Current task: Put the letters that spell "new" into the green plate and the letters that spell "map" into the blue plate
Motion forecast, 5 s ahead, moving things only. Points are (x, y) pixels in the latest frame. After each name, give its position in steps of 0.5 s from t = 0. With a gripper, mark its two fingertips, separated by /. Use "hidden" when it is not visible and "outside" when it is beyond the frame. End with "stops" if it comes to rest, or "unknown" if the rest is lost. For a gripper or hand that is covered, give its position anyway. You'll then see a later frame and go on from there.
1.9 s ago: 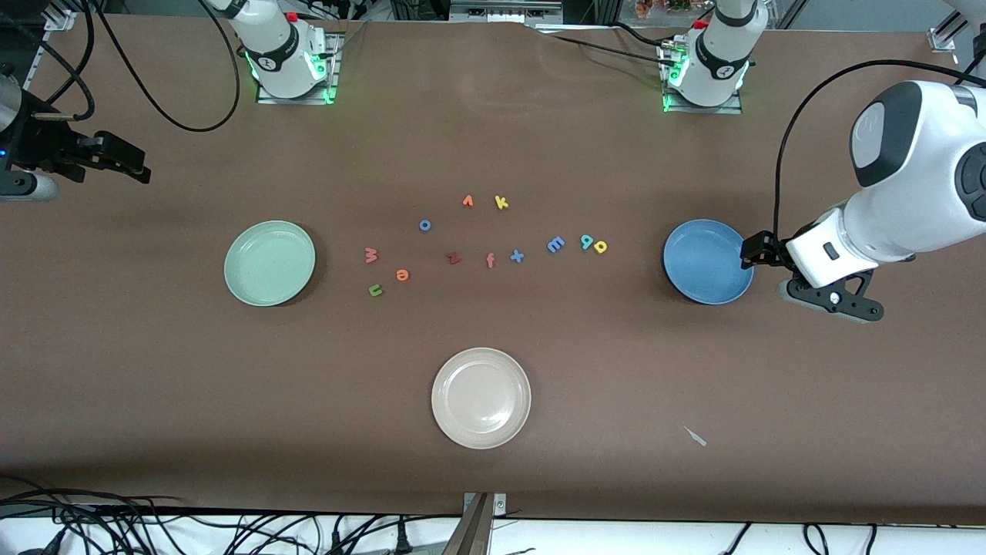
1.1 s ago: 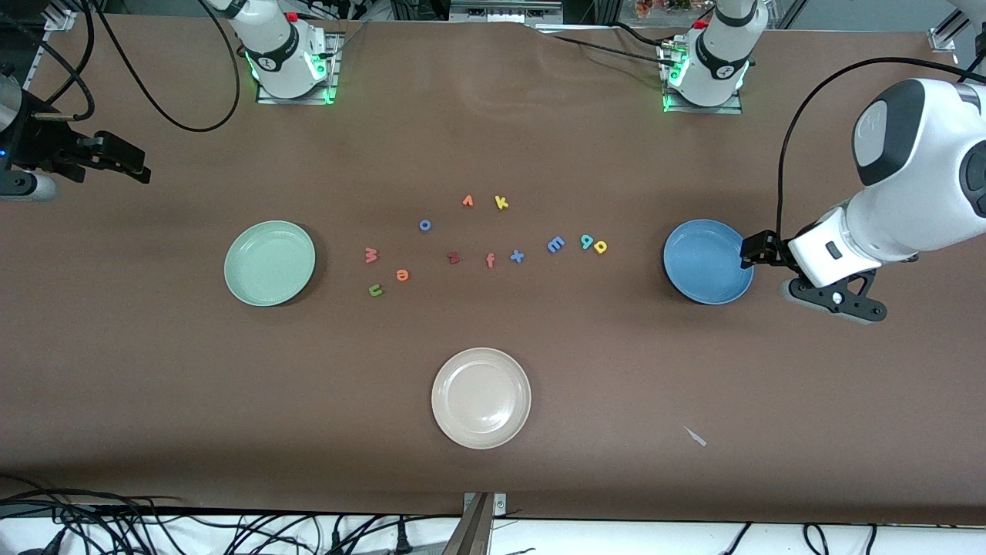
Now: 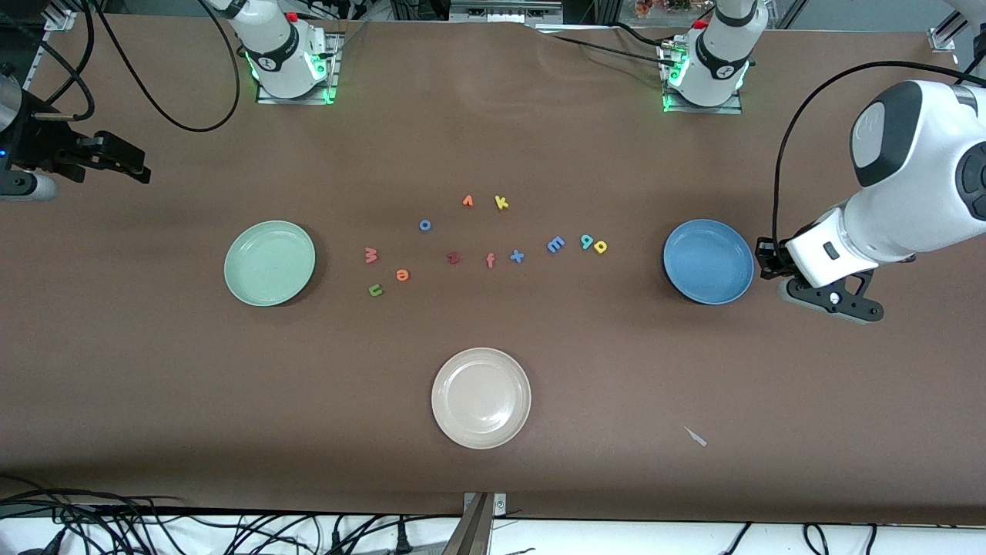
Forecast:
robot's left gripper: (765, 270)/(768, 271) (754, 266)/(780, 274) (745, 261)/(797, 276) (745, 261)/(797, 276) (744, 261)/(797, 276) (744, 261)/(797, 277) (743, 261)/(796, 277) (741, 261)/(793, 277) (711, 261)/(762, 274) (665, 263)/(712, 271) (621, 273)/(664, 267)
robot's right gripper: (86, 177)/(146, 178) (86, 177)/(146, 178) (86, 177)/(146, 178) (86, 177)/(146, 178) (86, 177)/(146, 178) (86, 177)/(146, 178) (86, 177)/(146, 178) (86, 177)/(146, 178) (86, 177)/(146, 177) (151, 212)/(206, 208) (276, 269)/(323, 276)

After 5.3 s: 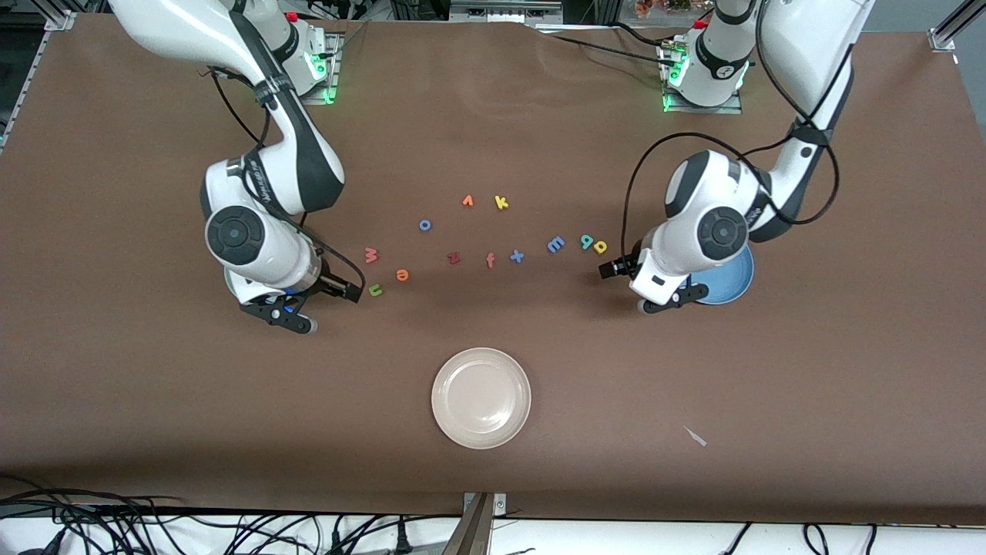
green letter n: (376, 290) hidden hidden hidden hidden hidden hidden hidden (274, 261) stops
robot's left gripper: (608, 270)/(647, 258) (597, 258)/(628, 239) (596, 254)/(622, 231) (593, 253)/(618, 230) (594, 256)/(616, 234) (593, 252)/(614, 231) (590, 248)/(606, 232) (593, 245)/(601, 237) (593, 246)/(601, 238) (600, 251)/(609, 244) (664, 258)/(675, 252)
robot's right gripper: (309, 279)/(350, 295) (350, 285)/(376, 310) (363, 276)/(385, 298) (368, 280)/(385, 297) (373, 286)/(380, 294) (318, 275)/(328, 282) (262, 258)/(273, 263) (267, 242)/(304, 254) (315, 246)/(356, 240) (349, 257)/(376, 251) (357, 258)/(378, 254)

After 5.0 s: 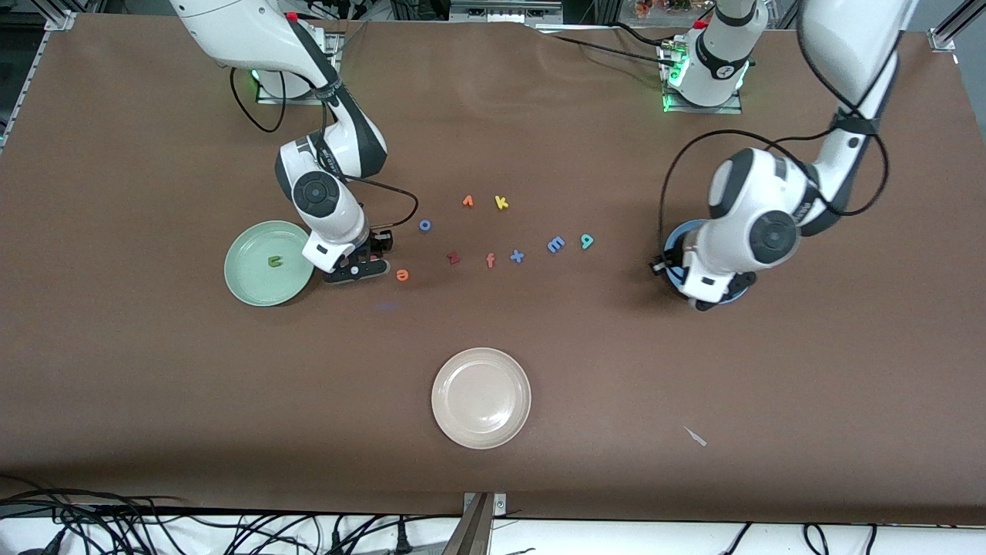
robot's left gripper: (657, 258)/(667, 252) (699, 259)/(710, 256) (684, 263)/(710, 257) (655, 261)/(695, 253) (598, 255)/(636, 242) (570, 244)/(605, 232) (575, 237)/(605, 229) (576, 240)/(599, 233) (581, 239)/(595, 235) stops
robot's right gripper: (356, 258)/(379, 253) (363, 258)/(374, 256) (328, 261)/(340, 259) (281, 248)/(292, 246) (272, 247)/(304, 241) (336, 253)/(374, 256) (377, 274)/(411, 277) (385, 272)/(415, 274) (398, 276)/(411, 276) (384, 278)/(396, 279) (285, 276)/(298, 274)

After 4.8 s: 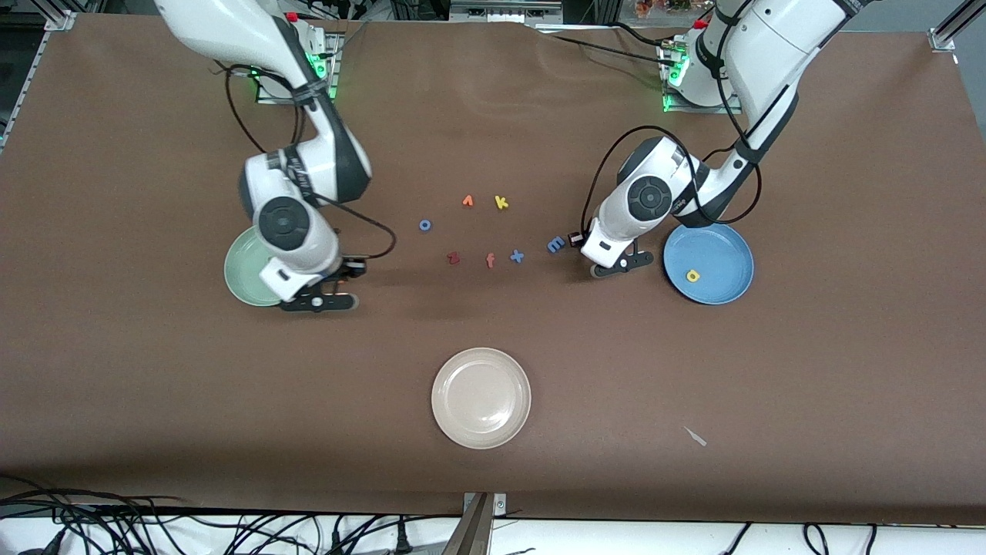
robot's left gripper: (583, 241)/(594, 238) (593, 246)/(604, 242) (646, 251)/(659, 249) (704, 256)/(716, 255) (713, 259)/(725, 259) (709, 262)/(725, 262) (707, 281)/(748, 281) (704, 281)/(747, 283) (683, 276)/(726, 278) (644, 268)/(688, 265) (605, 259)/(648, 252)
robot's right gripper: (330, 277)/(343, 277) (243, 260)/(255, 258) (237, 256)/(264, 250) (216, 260)/(258, 246) (213, 253)/(260, 238) (220, 248)/(269, 243) (92, 201)/(147, 208) (62, 161)/(122, 164) (63, 173)/(124, 175) stops

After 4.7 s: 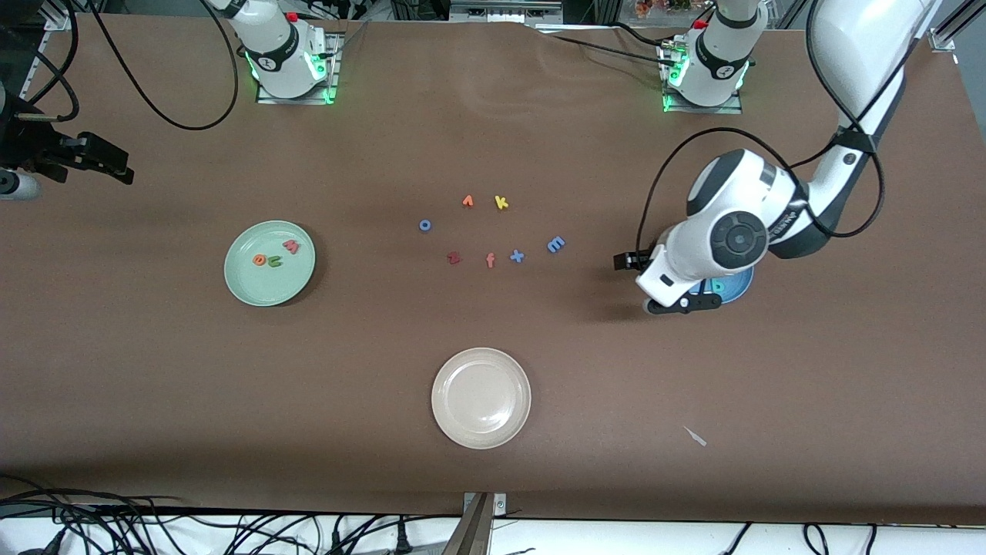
robot's left gripper: (623, 261)/(667, 256) (589, 259)/(631, 251) (555, 263)/(595, 252) (539, 249)/(578, 242) (536, 240)/(573, 239) (539, 240)/(569, 239) (541, 241)/(567, 241) (544, 243)/(563, 243) (545, 243)/(562, 243) (546, 244)/(563, 244) (563, 246)/(581, 246)

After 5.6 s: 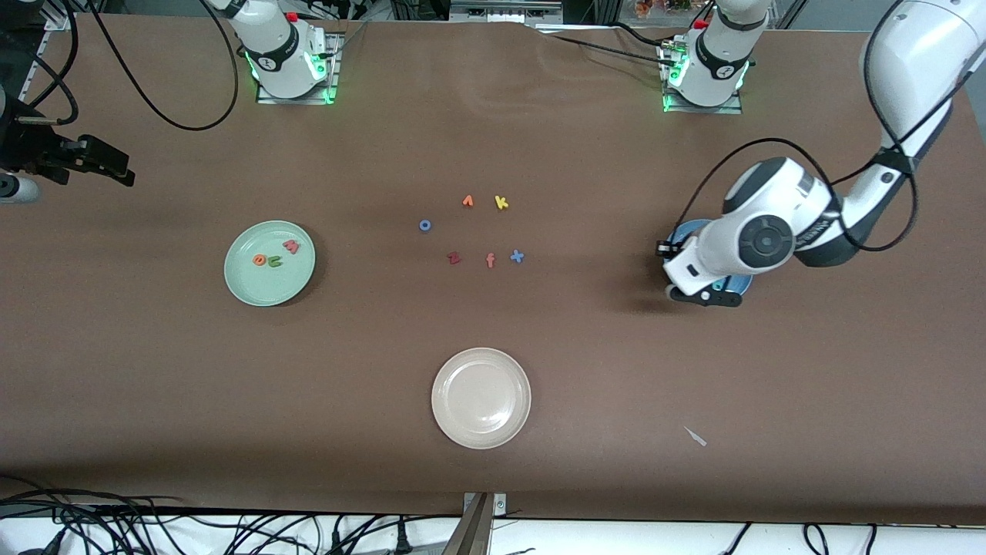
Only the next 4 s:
robot's left gripper: (670, 250)/(689, 251) (718, 253)/(736, 255) (713, 260)/(749, 262) (739, 268)/(789, 270) (747, 268)/(801, 269) (756, 270)/(809, 272) (754, 277)/(806, 284) stops

